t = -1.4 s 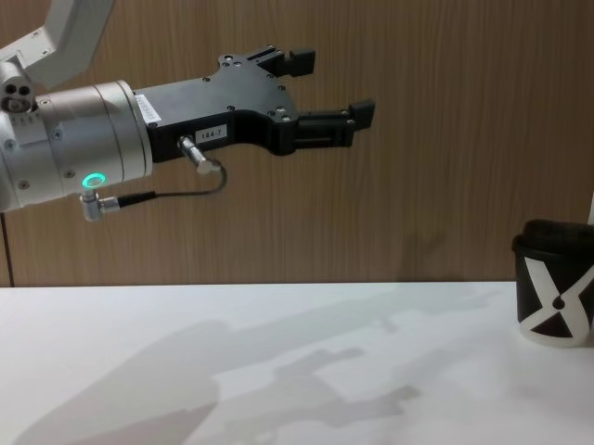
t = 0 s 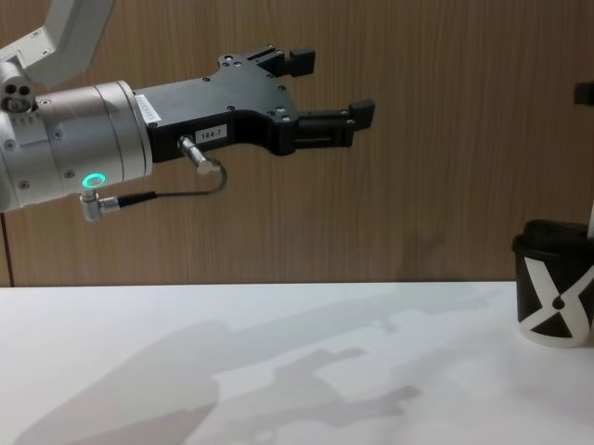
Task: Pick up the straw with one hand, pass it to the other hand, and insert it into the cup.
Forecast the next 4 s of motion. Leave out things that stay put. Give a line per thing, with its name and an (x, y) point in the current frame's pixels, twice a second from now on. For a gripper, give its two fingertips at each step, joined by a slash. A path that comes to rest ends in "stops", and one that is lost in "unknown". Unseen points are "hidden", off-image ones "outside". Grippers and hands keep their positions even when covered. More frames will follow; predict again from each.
left gripper: (313, 62)/(371, 112) (313, 62)/(371, 112) (313, 62)/(371, 112) (311, 49)/(372, 95) (308, 36)/(372, 78) (306, 22)/(372, 60) (324, 26)/(388, 63) (354, 40)/(414, 78) (372, 49)/(430, 88)
right gripper: (575, 94)/(592, 56) (558, 98)/(592, 58) (550, 100)/(592, 60) (558, 84)/(592, 46) (566, 69)/(592, 32) (574, 53)/(592, 19) (564, 81)/(592, 44) (555, 104)/(592, 65) (551, 115)/(592, 74)

